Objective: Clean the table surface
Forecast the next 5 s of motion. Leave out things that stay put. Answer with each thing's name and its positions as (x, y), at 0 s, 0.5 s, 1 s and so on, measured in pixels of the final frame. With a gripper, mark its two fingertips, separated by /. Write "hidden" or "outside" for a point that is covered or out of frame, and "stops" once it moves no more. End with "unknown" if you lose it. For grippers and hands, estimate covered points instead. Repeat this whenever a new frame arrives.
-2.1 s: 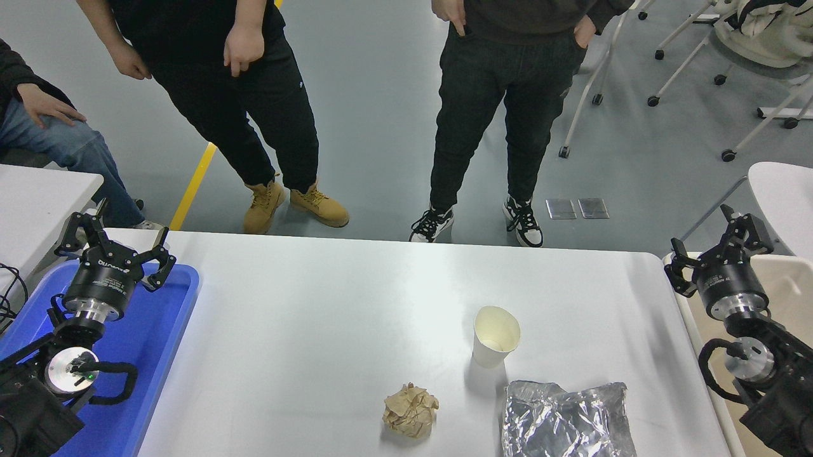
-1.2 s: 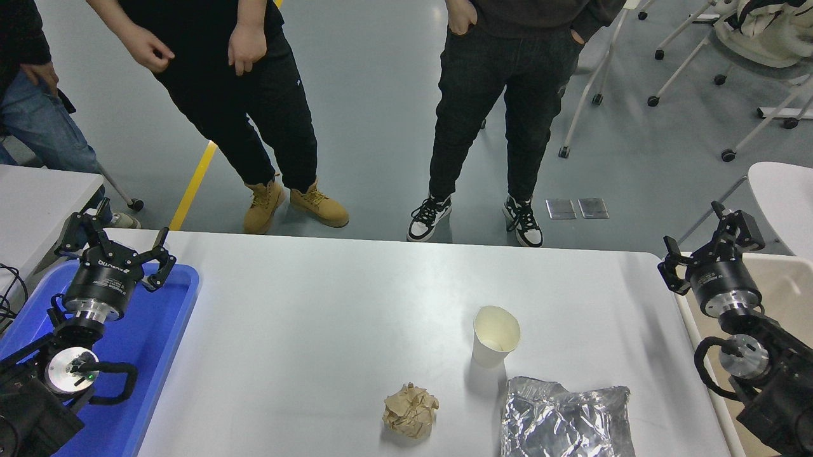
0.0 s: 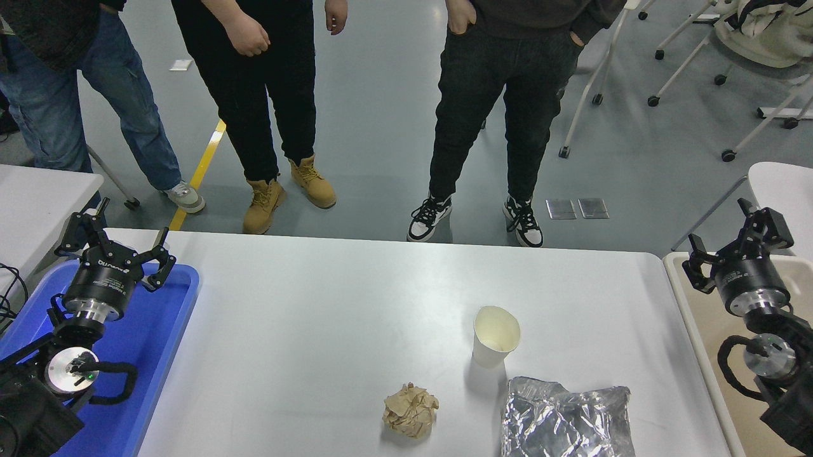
white paper cup: (495, 336) (495, 336) (495, 336) (495, 336) (495, 336) (495, 336) (495, 336) (498, 336) (507, 334) (505, 314) (500, 249)
right gripper: (692, 235)/(742, 199) (679, 217)/(695, 170) (640, 191)/(633, 189) (586, 245)/(581, 239) (538, 286)/(532, 277) (505, 319)/(498, 309) (510, 333)/(502, 323) (515, 335)/(509, 327) (524, 328)/(518, 321) (522, 307)/(516, 302) (519, 246)/(515, 241)

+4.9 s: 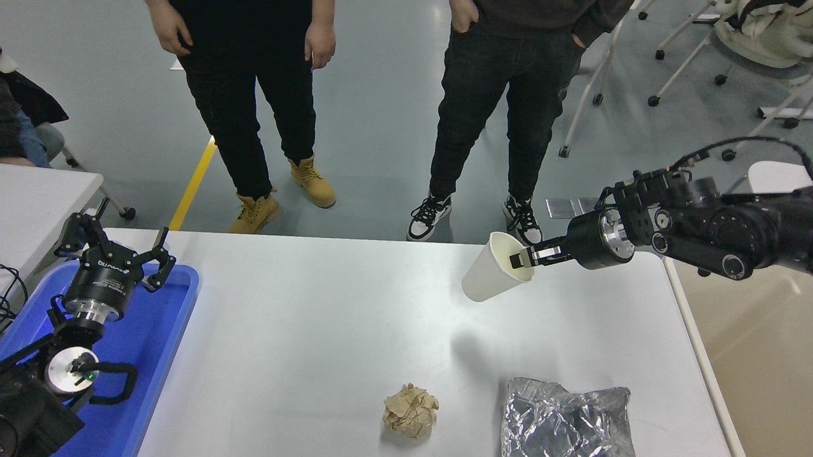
white paper cup: (497, 268) (537, 183) (611, 111) (692, 105) (777, 175) hidden hidden hidden (761, 387) hidden hidden
right gripper: (516, 264)/(511, 259) (561, 187)/(557, 181) (642, 126)/(638, 119) (719, 122)/(715, 116) outside outside outside outside (805, 380)/(786, 352) (809, 349)/(795, 330) outside

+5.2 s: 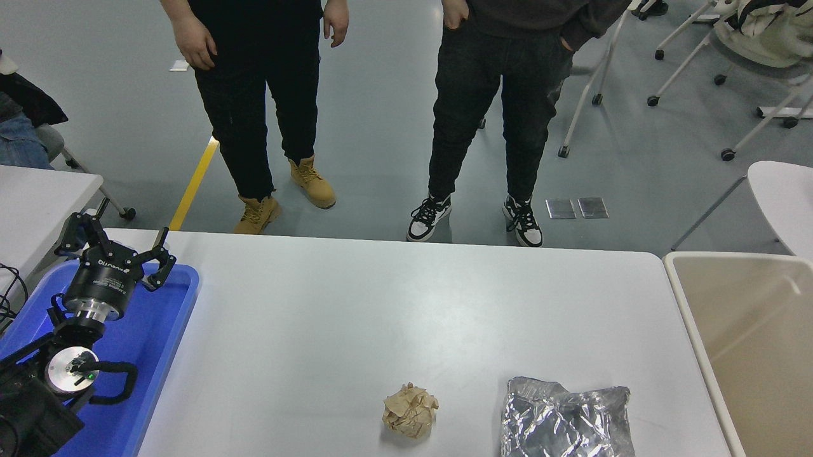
right gripper: outside outside (805, 174)/(810, 143) (757, 165)/(809, 130) (718, 205)/(780, 169) (690, 242)/(749, 207) (681, 246)/(738, 212) (705, 228)/(758, 188) (743, 192)/(786, 153) (703, 160)/(714, 157) (596, 199)/(597, 192)

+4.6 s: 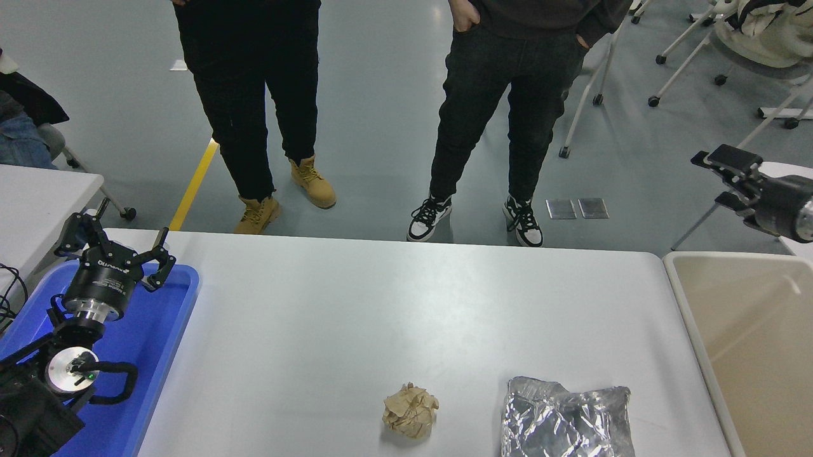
right gripper: (694, 161)/(703, 157) (567, 210)/(566, 203) (500, 307)/(494, 298) (440, 390)/(430, 379) (425, 399)/(414, 389) (449, 393)/(438, 383) (503, 381)/(493, 371) (540, 386)/(531, 376) (563, 381)/(555, 372) (622, 380)/(615, 370) (644, 399)/(639, 388)

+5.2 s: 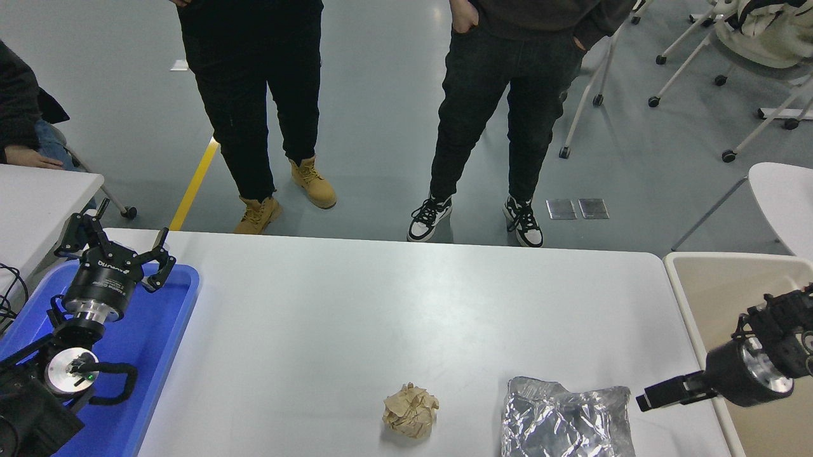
crumpled aluminum foil tray: (567, 424) (567, 424) (567, 424) (567, 424) (567, 424) (571, 425) (579, 424) (583, 412) (594, 389) (620, 337) (653, 283)
right gripper: (643, 410)/(638, 399) (620, 435)/(614, 422) (615, 443)/(609, 431) (613, 448)/(606, 435) (614, 449)/(608, 438) (621, 445)/(616, 437) (630, 434)/(625, 427) (632, 417)/(627, 410) (642, 390)/(637, 383) (671, 339)/(666, 331) (707, 290)/(703, 282)

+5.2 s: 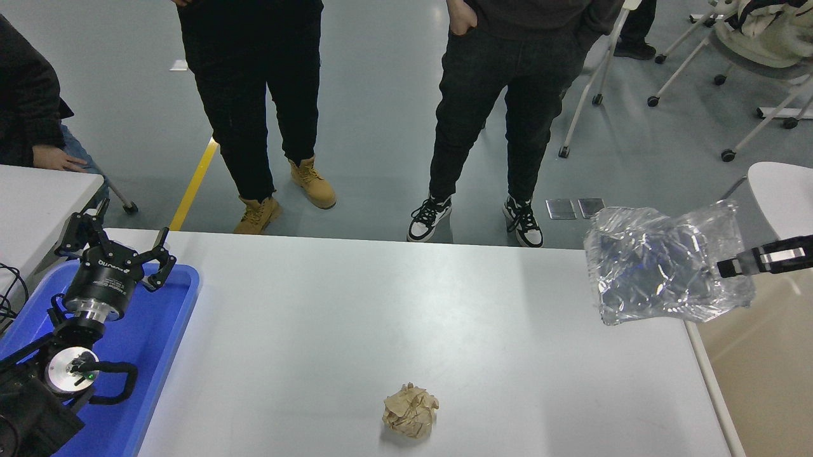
crumpled aluminum foil tray: (667, 264) (721, 238) (761, 225) (781, 233) (793, 262) (794, 301) (788, 334) (780, 352) (754, 396) hidden hidden
right gripper: (722, 273)/(718, 265) (776, 265)/(773, 258) outside outside outside outside outside outside (808, 397)/(808, 381) outside outside

